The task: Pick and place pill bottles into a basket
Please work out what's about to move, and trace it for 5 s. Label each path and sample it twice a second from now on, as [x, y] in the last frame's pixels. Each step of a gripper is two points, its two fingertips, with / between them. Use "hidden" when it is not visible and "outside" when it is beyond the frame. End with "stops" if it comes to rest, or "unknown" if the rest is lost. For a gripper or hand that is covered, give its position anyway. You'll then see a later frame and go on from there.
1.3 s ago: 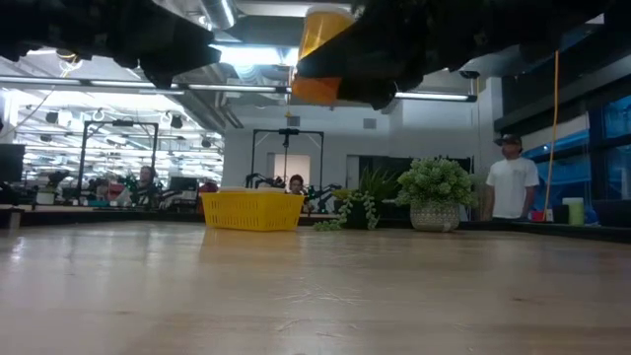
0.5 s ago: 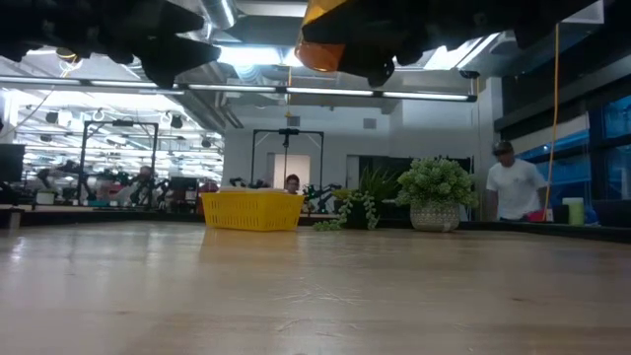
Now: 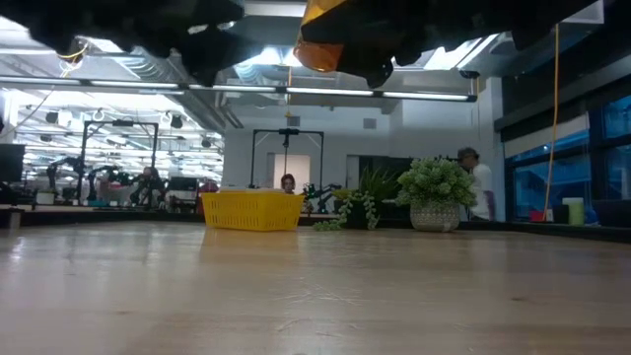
orange pill bottle: [324, 23] [326, 26] [327, 29] [328, 33] [327, 32] [326, 31] [325, 30] [324, 30] [321, 28] [321, 34] [312, 32]
robot's left gripper: [259, 49]/[239, 18] [308, 21]/outside [332, 32]/outside [335, 43]/[328, 5] [338, 34]/outside [338, 45]/[334, 8] [338, 46]/[336, 19] [338, 43]/[336, 22] [335, 38]/[332, 17] [334, 41]/[330, 21] [327, 42]/[324, 24]

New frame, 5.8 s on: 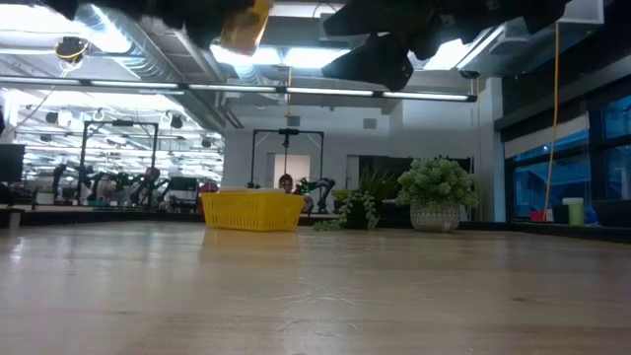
orange pill bottle: [247, 18] [238, 57] [249, 76] [260, 94] [269, 120] [262, 143] [257, 155] [261, 165] [261, 176] [263, 183] [255, 191]
robot's left gripper: [260, 17]/[254, 2] [248, 54]/[244, 42] [248, 56]/[246, 44] [258, 76]/[262, 66] [275, 118]/[282, 112] [263, 148]/[272, 145] [259, 148]/[269, 144] [265, 159]/[275, 157] [261, 171]/[271, 170] [268, 177]/[279, 177] [265, 180]/[279, 180]
robot's right gripper: [323, 30]/[321, 71] [317, 51]/[320, 88] [290, 92]/[299, 116] [315, 103]/[316, 109] [340, 120]/[340, 120] [340, 123]/[340, 124] [335, 122]/[335, 123] stops

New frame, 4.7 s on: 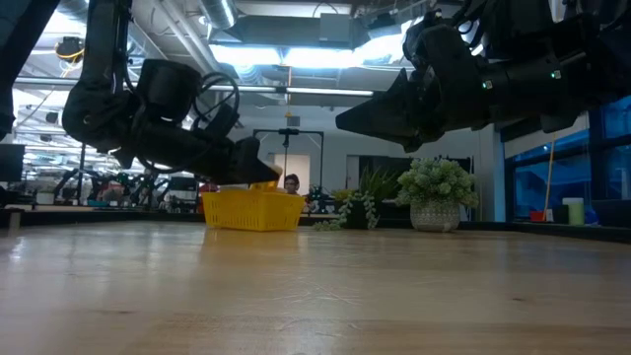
orange pill bottle: [265, 184] [247, 195] stops
robot's left gripper: [267, 179]/[278, 178] [265, 180]/[279, 180] [269, 173]/[283, 172] [278, 132]/[290, 127] [253, 102]/[259, 96] [225, 77]/[225, 75] [184, 54]/[184, 54] [170, 66]/[170, 66] [174, 82]/[174, 82] [174, 94]/[174, 94] [174, 96]/[174, 96]
robot's right gripper: [334, 122]/[334, 123] [334, 123]/[334, 124] [334, 124]/[334, 125] [334, 126]/[335, 127] [334, 127]/[335, 128] [337, 68]/[337, 68] [360, 26]/[359, 26] [365, 42]/[365, 43] [380, 56]/[380, 57] [386, 50]/[386, 50] [446, 52]/[446, 52]

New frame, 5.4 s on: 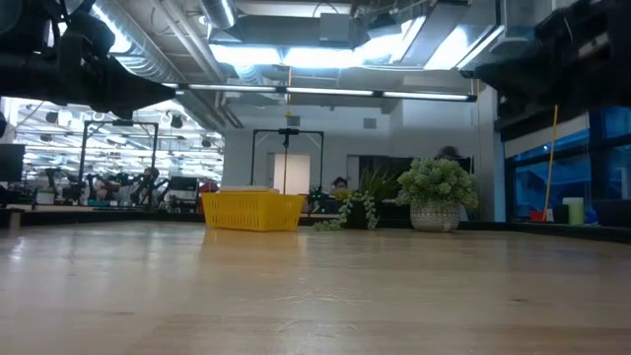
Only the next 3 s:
robot's right gripper: [475, 68]/[474, 68] [488, 134]/[487, 135] [490, 113]/[488, 113] [520, 77]/[518, 78] [525, 73]/[523, 73] stops

